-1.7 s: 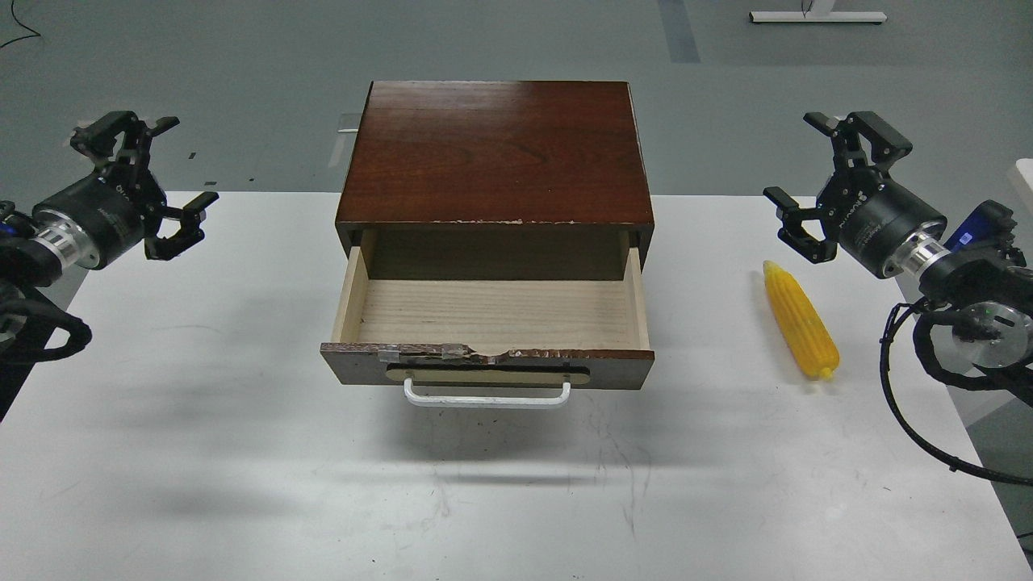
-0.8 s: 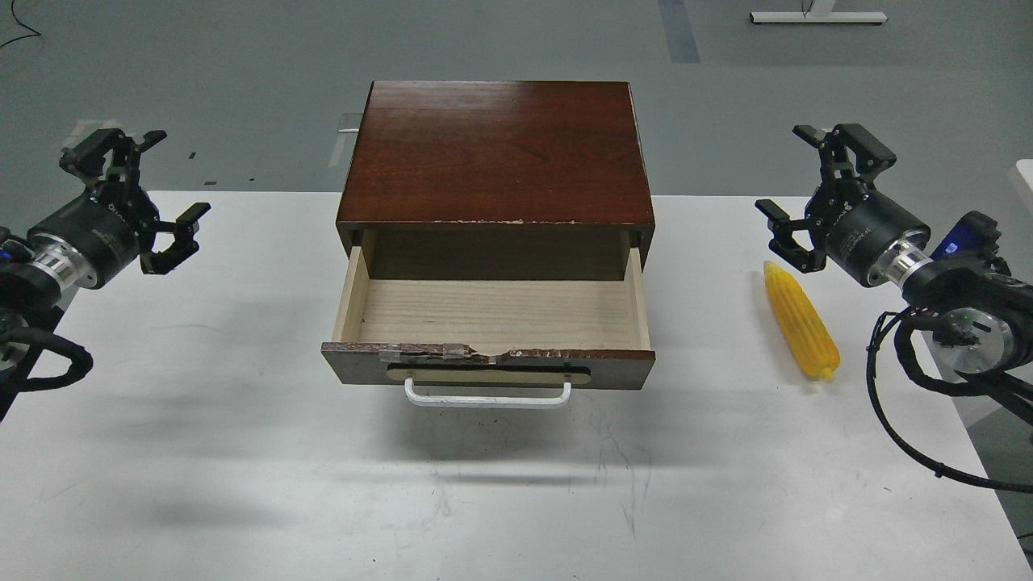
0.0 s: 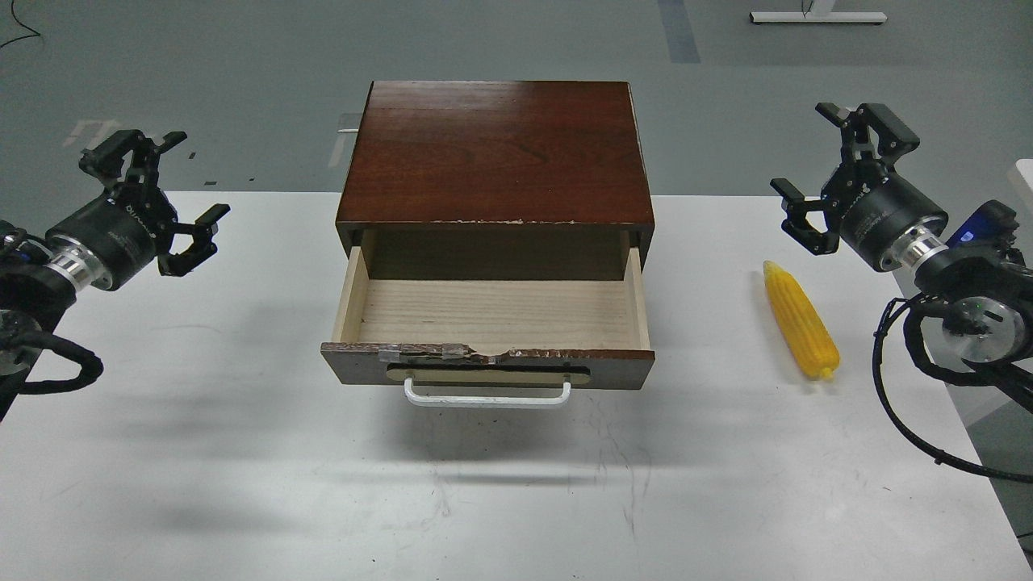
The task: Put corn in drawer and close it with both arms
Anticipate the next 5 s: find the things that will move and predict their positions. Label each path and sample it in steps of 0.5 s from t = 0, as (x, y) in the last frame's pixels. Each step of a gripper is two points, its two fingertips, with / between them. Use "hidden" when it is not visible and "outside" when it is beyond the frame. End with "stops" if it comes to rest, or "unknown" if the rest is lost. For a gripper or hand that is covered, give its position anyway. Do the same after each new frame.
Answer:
yellow corn cob: (801, 321) (801, 321) (799, 321) (790, 257) (643, 173) (426, 226) (440, 292) (452, 318) stops
robot's left gripper: (179, 135)/(222, 201) (178, 139)/(220, 204) (180, 144)/(221, 209) (161, 149)/(203, 215) (159, 148)/(201, 214) (124, 137)/(168, 205) (109, 137)/(154, 205) (108, 140)/(153, 207) (99, 112)/(141, 182) (311, 153)/(311, 153) (403, 281)/(403, 281)
robot's right gripper: (823, 111)/(780, 180) (807, 149)/(831, 189) (790, 307)/(841, 289) (769, 319)/(769, 319) (646, 65)/(646, 65) (441, 290)/(443, 224) (439, 316)/(447, 236) outside (814, 70)/(779, 141) (849, 138)/(816, 203) (865, 158)/(833, 221)

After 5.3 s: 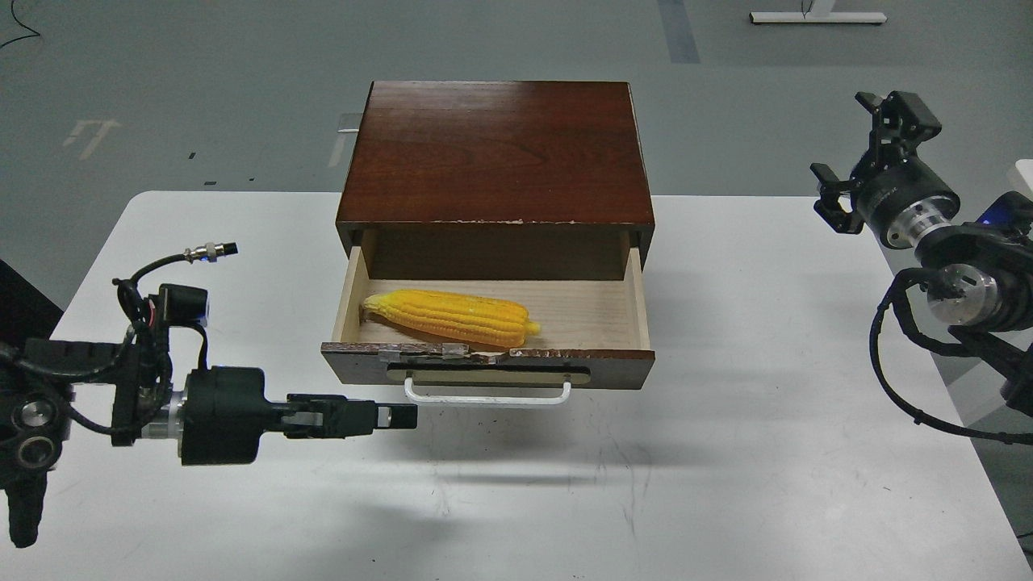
yellow corn cob: (452, 318) (452, 318) (452, 318) (452, 304) (454, 270) (439, 247) (439, 247) (439, 247) (439, 247) hidden hidden
wooden drawer with white handle: (489, 318) (489, 318) (489, 318) (489, 307) (491, 280) (492, 271) (492, 271) (492, 271) (493, 267) (494, 257) (494, 249)
robot's left gripper: (419, 415)/(419, 415) (445, 483)/(445, 483) (455, 440)/(455, 440) (456, 402)/(456, 402) (468, 356)/(468, 356) (464, 327)/(464, 327) (458, 317)/(458, 317) (471, 334)/(471, 334) (451, 329)/(451, 329) (460, 310)/(460, 310) (463, 297)/(463, 297)
robot's right gripper: (865, 100)/(822, 165) (833, 94)/(793, 159) (833, 73)/(793, 139) (851, 67)/(810, 134) (854, 74)/(814, 139) (848, 96)/(810, 160) (852, 101)/(814, 164) (855, 112)/(818, 175) stops

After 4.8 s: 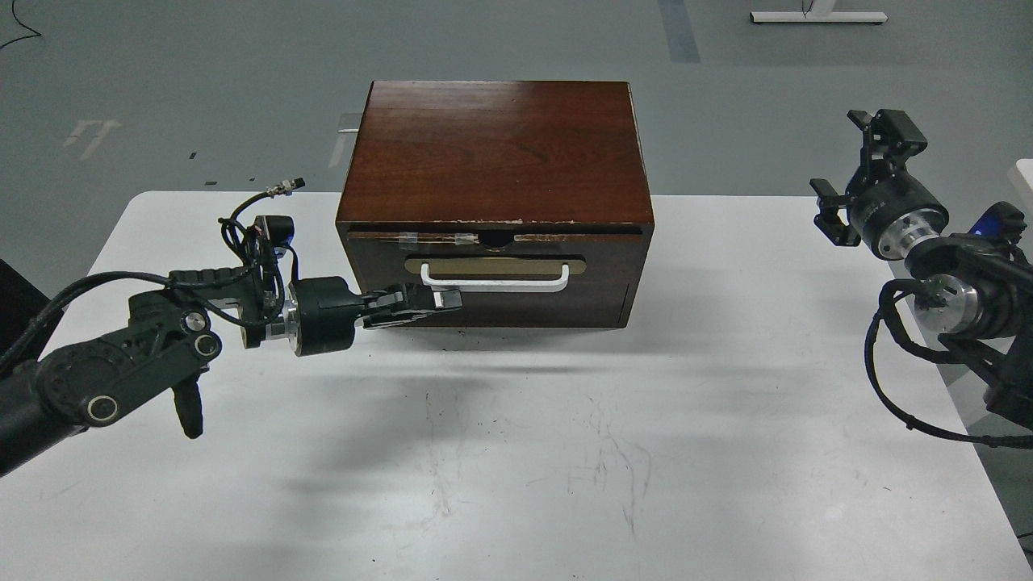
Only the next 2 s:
robot's left gripper: (464, 299)/(464, 299) (461, 282)/(458, 283) (484, 291)/(464, 312) (116, 34)/(156, 106) (191, 164)/(229, 227)
robot's right gripper: (856, 118)/(820, 180) (857, 120)/(821, 182) (860, 120)/(824, 182) (851, 117)/(808, 178) (800, 135)/(758, 196)

